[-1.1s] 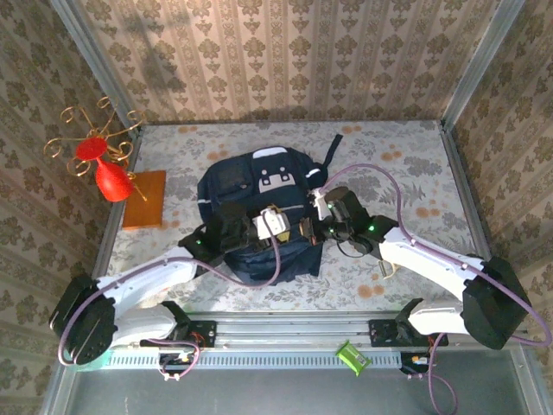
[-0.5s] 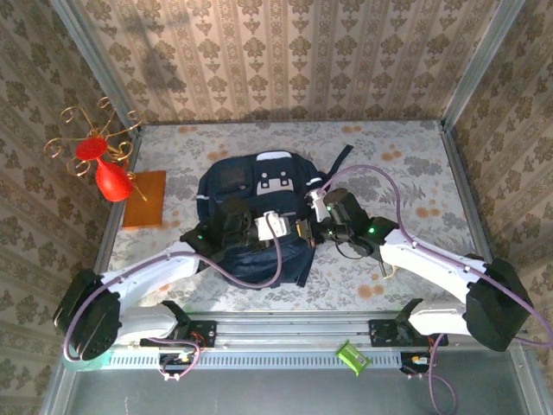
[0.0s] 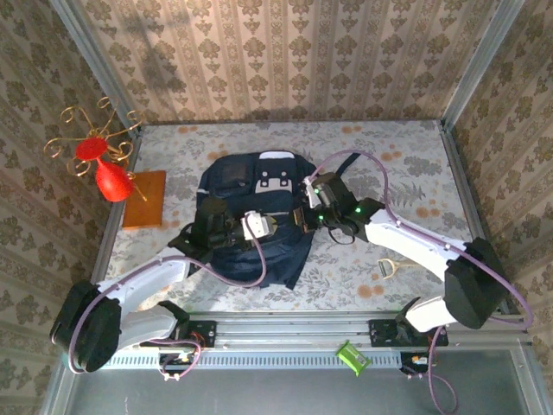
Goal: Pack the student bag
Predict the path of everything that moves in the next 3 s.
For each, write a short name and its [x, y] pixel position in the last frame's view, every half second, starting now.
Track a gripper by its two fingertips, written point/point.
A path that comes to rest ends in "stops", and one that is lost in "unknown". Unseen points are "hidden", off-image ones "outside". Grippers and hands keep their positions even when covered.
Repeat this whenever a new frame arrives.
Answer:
navy blue backpack: [257, 216] [269, 209] [275, 205] stops
robot's left gripper: [277, 224]/[277, 226] [291, 216]/[291, 217] [296, 214]/[298, 223] [262, 174]/[279, 191] [180, 183]/[213, 186] [168, 195]/[199, 197] [171, 199]/[200, 200]
robot's right gripper: [301, 206]/[301, 206] [315, 198]/[316, 198] [362, 189]/[371, 192] [384, 171]/[411, 181] [392, 191]/[425, 203] [384, 191]/[416, 199] [379, 188]/[409, 193]

